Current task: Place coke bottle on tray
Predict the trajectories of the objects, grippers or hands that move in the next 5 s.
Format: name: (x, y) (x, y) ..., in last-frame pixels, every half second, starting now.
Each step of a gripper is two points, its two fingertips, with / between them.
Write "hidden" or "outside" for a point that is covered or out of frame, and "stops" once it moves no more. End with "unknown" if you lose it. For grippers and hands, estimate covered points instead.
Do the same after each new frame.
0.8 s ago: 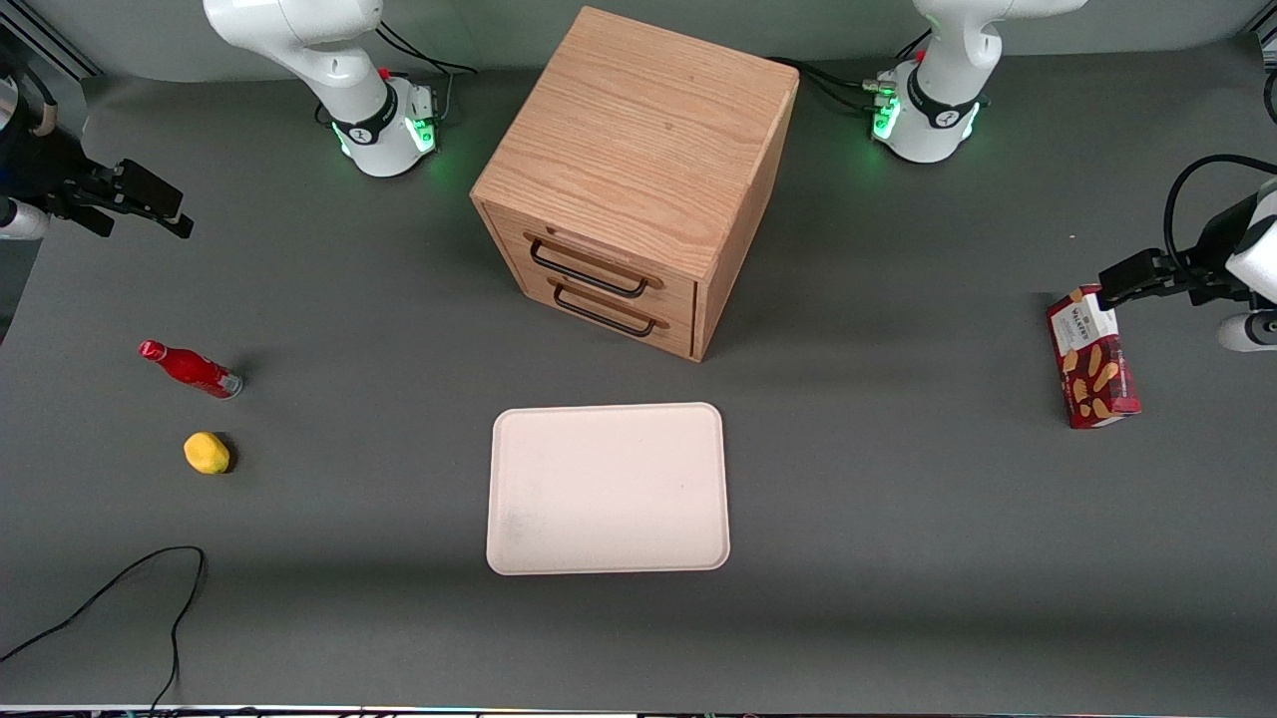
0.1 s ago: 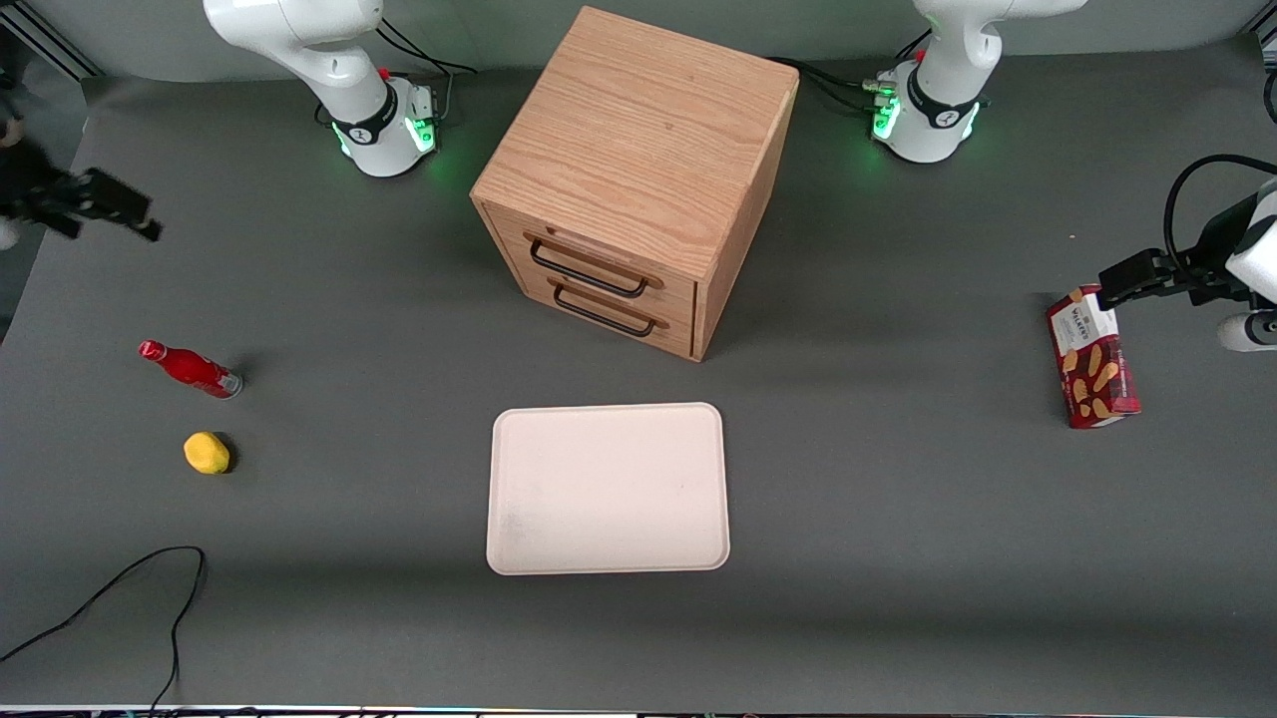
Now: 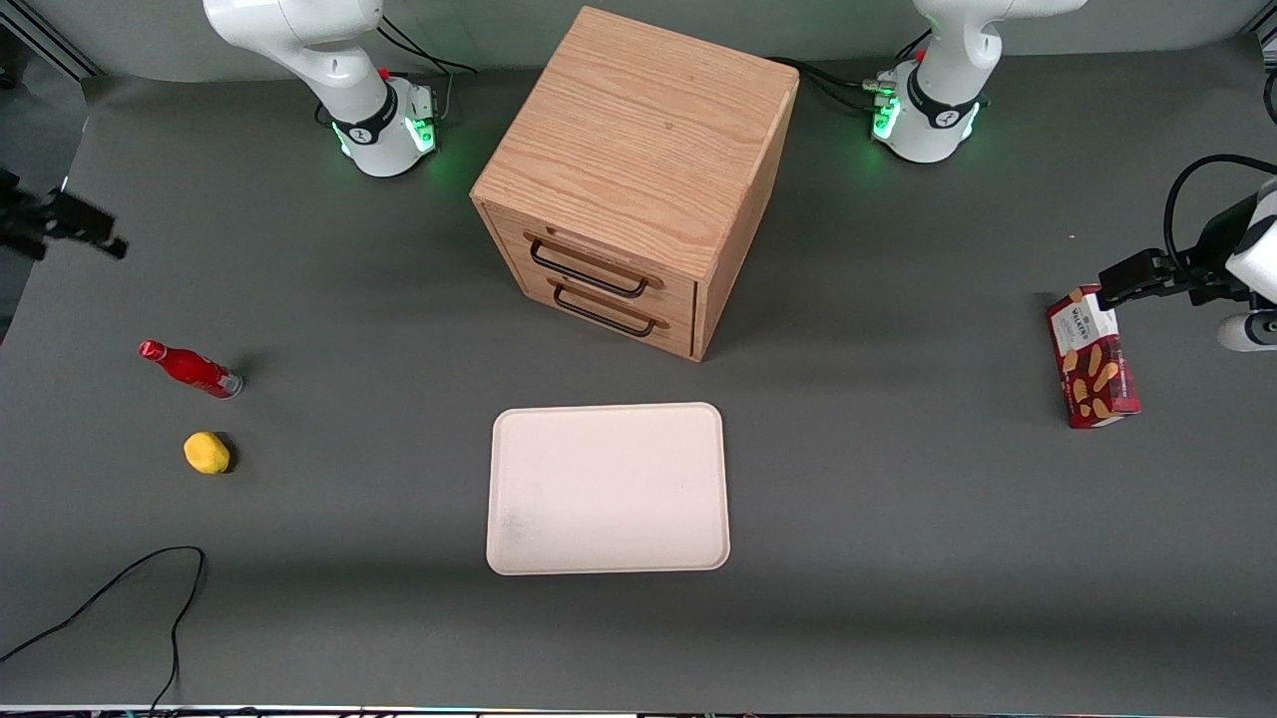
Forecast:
red coke bottle: (194, 369) (194, 369) (194, 369) (194, 369) (194, 369) (192, 370) (186, 374) (225, 390) (264, 406) (323, 432) (423, 482)
gripper: (53, 252)/(127, 251) (22, 336)/(93, 326) (92, 351)/(153, 341) (126, 355)/(181, 342) (133, 361)/(185, 350) (156, 361)/(177, 356) (144, 367)/(163, 361) (107, 379)/(131, 371) (148, 374)/(175, 366) (296, 431)/(322, 424) (424, 486)/(448, 480)

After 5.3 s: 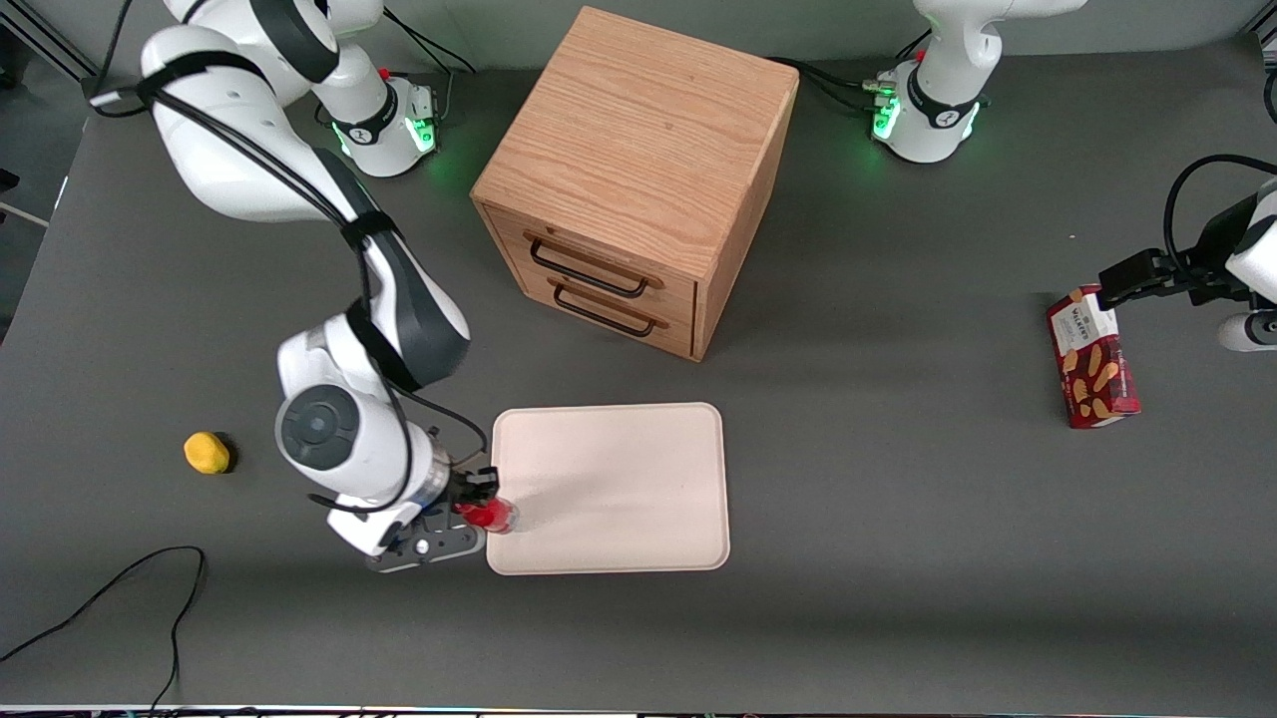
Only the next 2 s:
gripper: (459, 506)/(481, 500) (477, 512)/(503, 506) (452, 522)/(515, 512) (382, 482)/(451, 478) (236, 353)/(306, 357)

